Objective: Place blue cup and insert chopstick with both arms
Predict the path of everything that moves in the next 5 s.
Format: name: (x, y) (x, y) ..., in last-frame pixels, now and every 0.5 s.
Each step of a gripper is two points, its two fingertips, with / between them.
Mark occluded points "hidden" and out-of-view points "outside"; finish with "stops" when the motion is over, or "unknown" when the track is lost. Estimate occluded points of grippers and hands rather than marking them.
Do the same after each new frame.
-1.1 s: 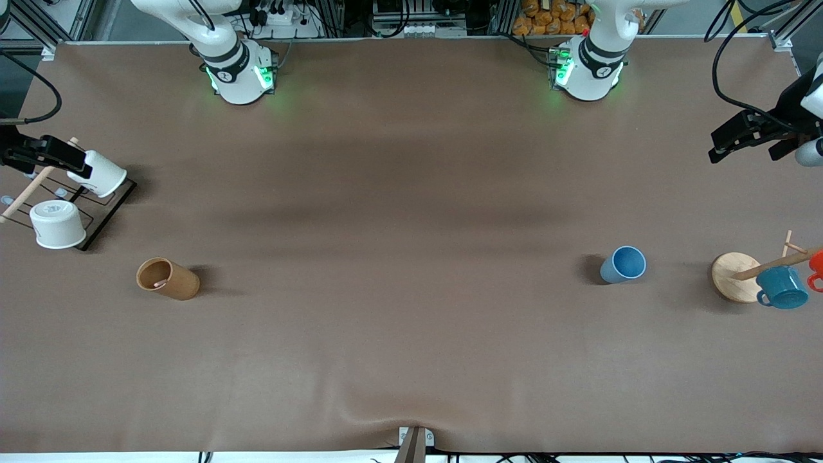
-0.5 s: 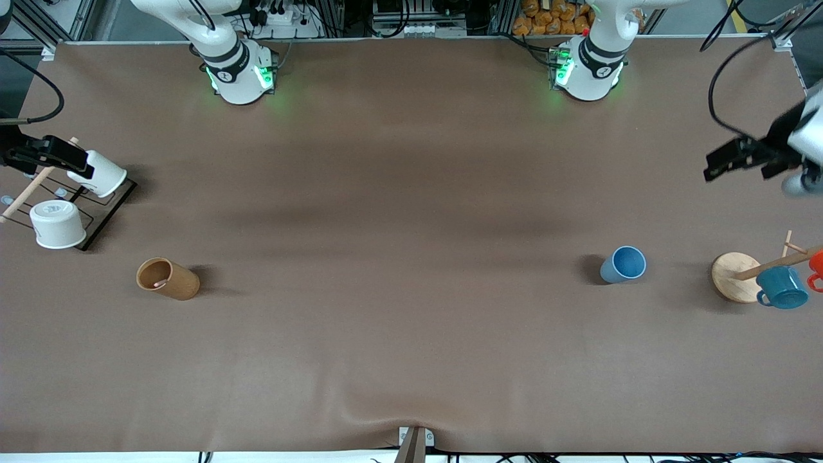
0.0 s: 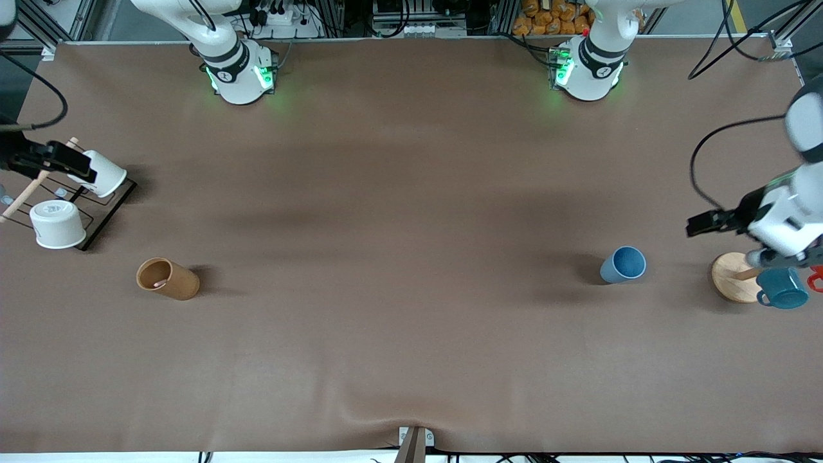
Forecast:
blue cup: (622, 265) (622, 265) (622, 265) (622, 265) (590, 263) (496, 248) (421, 229) (411, 218) stops
robot's left gripper: (692, 232)/(737, 229) (651, 249)/(689, 246) (640, 258)/(670, 256) (635, 259)/(651, 258) (610, 261)/(612, 261) (512, 246)/(514, 245) (434, 225)/(435, 224) (425, 211)/(426, 210) (414, 220)/(436, 213) (504, 236)/(544, 218) (657, 212)/(705, 199)
robot's right gripper: (42, 175)/(94, 178) (93, 232)/(140, 234) (124, 266)/(168, 258) (131, 288)/(172, 271) (135, 293)/(175, 273) (144, 291)/(176, 275) (150, 289)/(171, 278) (150, 290)/(171, 277) (157, 286)/(165, 281) (156, 286)/(160, 284) (147, 288)/(151, 285)

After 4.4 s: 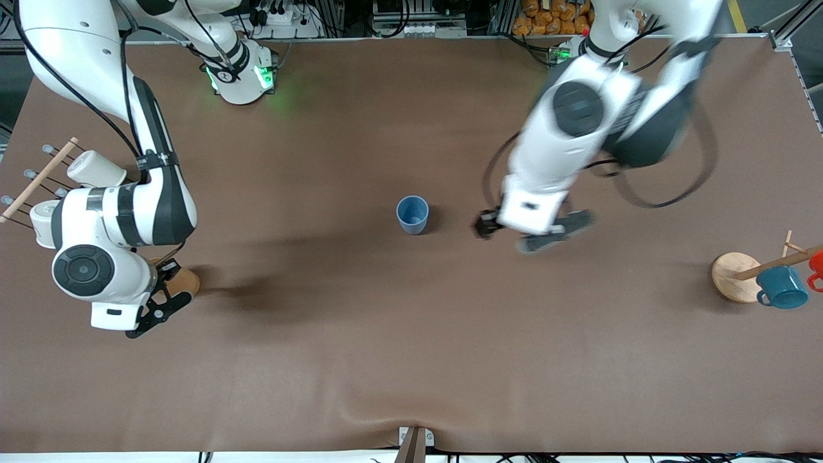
pink chopstick: hidden hidden (139, 269) (147, 254) (244, 245) (323, 223) (383, 202) (406, 206) (410, 212) (410, 217) (410, 222)
robot's left gripper: (488, 236)/(526, 218) (647, 216)/(694, 202) (696, 192)/(750, 186) (718, 171)/(775, 169) (709, 170)/(766, 170) (709, 169)/(766, 169) (716, 164)/(775, 163) stops
robot's right gripper: (157, 286)/(161, 283) (148, 288)/(152, 286) (125, 279)/(130, 277) (125, 254)/(130, 251) (235, 244)/(239, 240) (316, 214)/(320, 211) (379, 189)/(383, 186) (408, 185)/(411, 182) (405, 196)/(408, 192) (389, 207)/(409, 189) (306, 221)/(346, 197)

